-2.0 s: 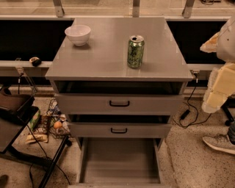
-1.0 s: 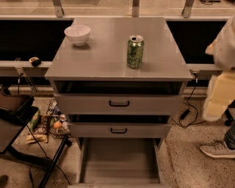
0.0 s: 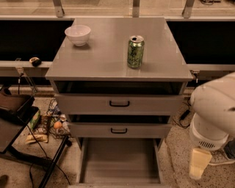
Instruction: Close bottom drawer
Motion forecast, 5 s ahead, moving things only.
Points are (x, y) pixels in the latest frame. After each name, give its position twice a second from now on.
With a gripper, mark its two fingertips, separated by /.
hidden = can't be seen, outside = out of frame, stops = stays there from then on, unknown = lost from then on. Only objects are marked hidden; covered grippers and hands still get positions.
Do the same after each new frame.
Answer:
white robot gripper with yellow fingers: (197, 125)/(195, 178) (193, 135)/(191, 183) outside outside outside outside outside outside outside outside outside

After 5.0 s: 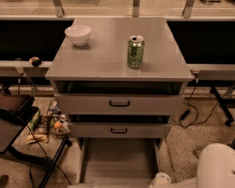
grey drawer with black handle: (120, 164) (120, 164) (120, 164) (120, 161) (120, 158) (120, 153) (120, 148) (120, 145) (120, 143) stops
white robot gripper with yellow fingers: outside outside outside outside (143, 180)/(142, 185) (143, 171)/(142, 177) (143, 163)/(142, 168) (141, 156)/(140, 161) (142, 153)/(140, 160) (142, 151)/(139, 161) (141, 151)/(137, 164)

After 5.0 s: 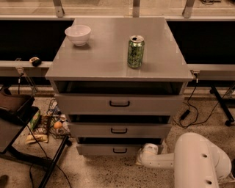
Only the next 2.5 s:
white robot gripper with yellow fingers: (141, 151)/(137, 164) (141, 149)/(137, 173) (141, 150)/(137, 169) (144, 154)/(141, 167) (151, 160)/(149, 171) (159, 167)/(158, 176)

